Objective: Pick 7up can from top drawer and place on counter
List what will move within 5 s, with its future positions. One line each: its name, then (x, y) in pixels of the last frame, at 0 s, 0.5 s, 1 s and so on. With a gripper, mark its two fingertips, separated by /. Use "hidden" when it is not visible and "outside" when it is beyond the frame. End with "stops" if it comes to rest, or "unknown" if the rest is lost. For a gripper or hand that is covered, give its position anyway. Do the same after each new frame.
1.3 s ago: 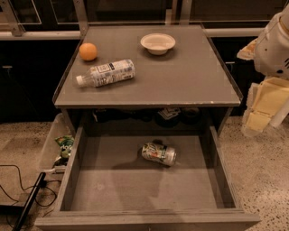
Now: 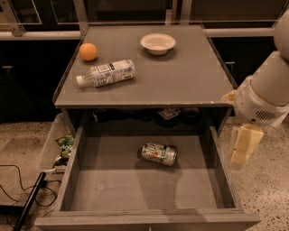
7up can: (159, 154) (159, 154) (159, 154) (159, 154) (159, 154) (159, 154) (159, 154) (159, 154) (159, 154) (160, 153) (166, 147)
robot gripper with yellow fingers: (235, 167)/(223, 98) (227, 173)/(216, 107) (215, 178)/(205, 115) (195, 180)/(190, 124) (181, 181)/(179, 127) (170, 180)/(172, 129) (159, 179)/(165, 131) (157, 169)/(162, 139) (156, 165)/(161, 142) (159, 162)/(162, 141) (167, 157)/(168, 134)

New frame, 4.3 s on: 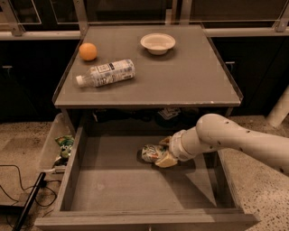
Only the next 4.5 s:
7up can: (158, 155) (164, 149) (170, 143) (179, 127) (181, 118) (184, 94) (186, 75) (184, 65) (177, 68) (178, 68)
robot gripper with yellow fingers: (157, 164)/(160, 143) (164, 159)/(166, 136) (172, 153)/(171, 130) (183, 139)/(180, 113) (185, 130)/(182, 103) (187, 105)/(186, 81) (186, 85)/(187, 64) (183, 74)/(185, 56) (177, 77)/(179, 59) (177, 77)/(179, 59)

